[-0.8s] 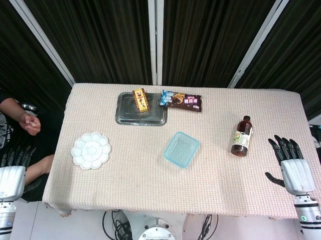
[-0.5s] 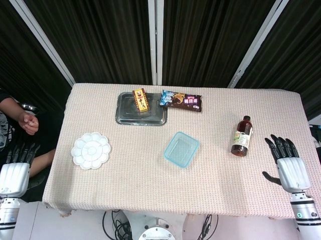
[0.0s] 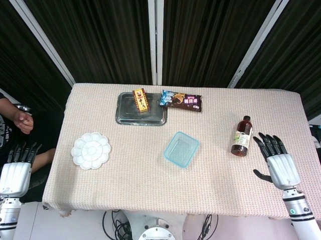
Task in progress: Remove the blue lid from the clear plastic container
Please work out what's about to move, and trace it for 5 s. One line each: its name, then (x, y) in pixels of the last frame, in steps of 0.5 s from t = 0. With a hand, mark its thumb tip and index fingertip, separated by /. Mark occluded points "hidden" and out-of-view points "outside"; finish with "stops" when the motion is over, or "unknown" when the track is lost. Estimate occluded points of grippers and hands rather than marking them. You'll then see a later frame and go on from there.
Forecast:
blue plastic lid: (182, 149) (182, 149) (176, 148) (168, 145) (168, 145) (168, 145) (168, 145) (168, 145) (168, 146) (165, 150) (161, 155)
clear plastic container: (181, 150) (181, 150) (176, 148) (168, 146) (168, 146) (168, 146) (168, 146) (168, 146) (168, 146) (165, 150) (161, 156)
left robot hand: (43, 181) (44, 181) (46, 181) (48, 178) (86, 164) (130, 159) (147, 159) (155, 159) (156, 159) (153, 163) (149, 168)
right robot hand: (254, 170)/(253, 137) (217, 166)/(207, 137) (179, 161)/(162, 136) (155, 161)/(136, 137) (206, 153)/(198, 123) (230, 157)/(228, 125) (235, 161)/(234, 129) (238, 163)/(238, 130) (237, 165)/(237, 132) (218, 171)/(215, 143) (190, 178)/(181, 156)

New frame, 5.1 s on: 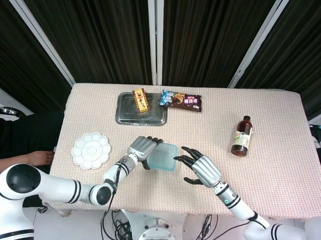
blue plastic lid: (161, 156) (161, 157) (161, 157) (161, 156) (160, 156) (160, 155) (159, 155) (161, 157) (161, 157) (165, 152) (193, 131)
clear plastic container: (161, 157) (161, 157) (161, 157) (161, 157) (160, 157) (160, 157) (159, 157) (161, 161) (162, 163) stops
left robot hand: (149, 169) (149, 169) (150, 169) (150, 169) (150, 168) (149, 168) (149, 169) (150, 173) (148, 172) (142, 168) (123, 155)
right robot hand: (184, 179)/(174, 158) (177, 176)/(174, 168) (175, 175)/(170, 166) (172, 174)/(168, 166) (171, 173)/(167, 165) (170, 171)/(167, 163) (170, 170)/(166, 162) (174, 168)/(167, 161) (174, 166)/(167, 160) (179, 160)/(174, 155) (204, 138)/(201, 133)

